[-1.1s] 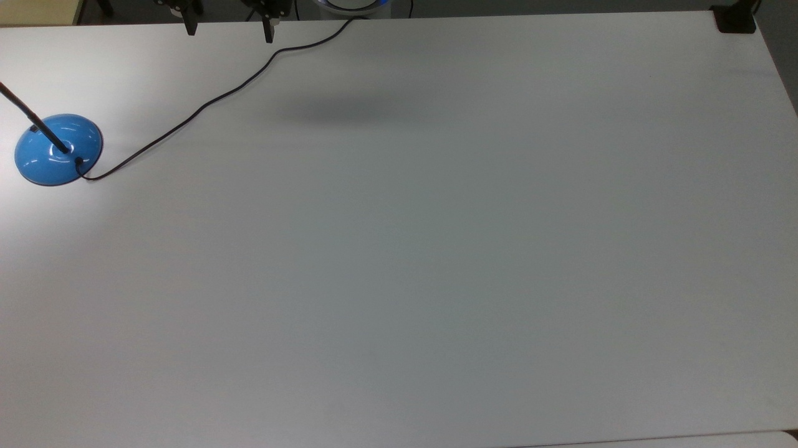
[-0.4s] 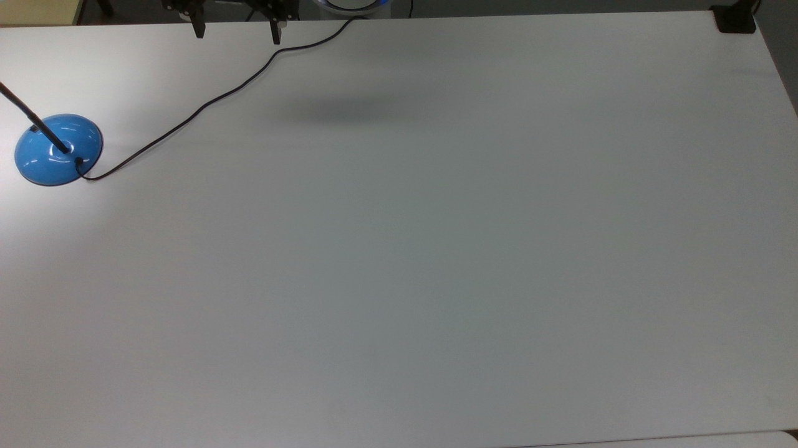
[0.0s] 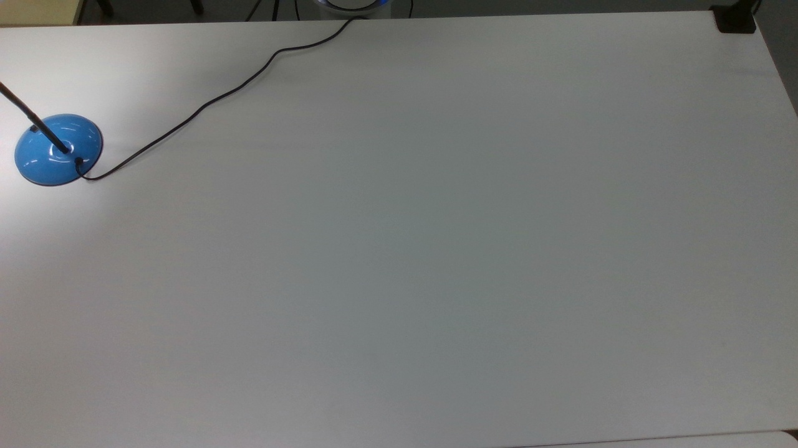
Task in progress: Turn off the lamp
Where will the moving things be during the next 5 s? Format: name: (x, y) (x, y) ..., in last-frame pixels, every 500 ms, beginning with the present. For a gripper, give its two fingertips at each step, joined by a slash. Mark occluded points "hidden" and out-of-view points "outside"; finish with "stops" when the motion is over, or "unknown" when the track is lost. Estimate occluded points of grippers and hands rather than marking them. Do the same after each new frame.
black robot gripper: outside outside outside (12, 39)/(20, 37) (15, 100)/(21, 99) (23, 124)/(29, 123) (22, 130)/(29, 128) (24, 131)/(30, 129) (24, 127)/(31, 125) (39, 96)/(46, 93) outside

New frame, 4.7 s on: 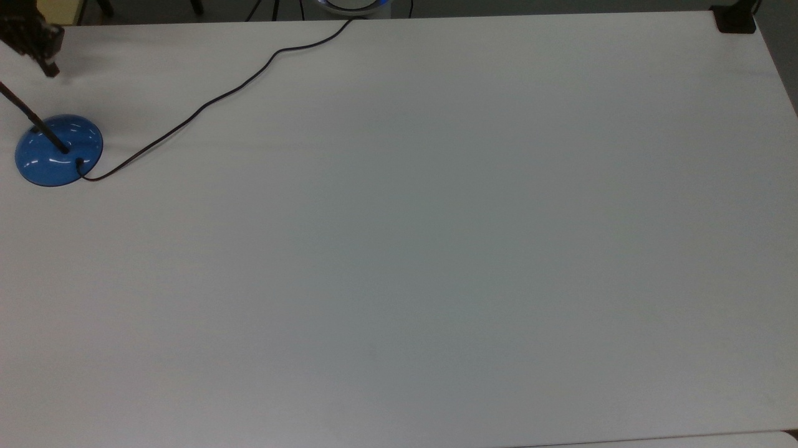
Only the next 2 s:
black robot gripper: (49, 76)/(56, 72) outside outside outside (188, 10)/(269, 7)

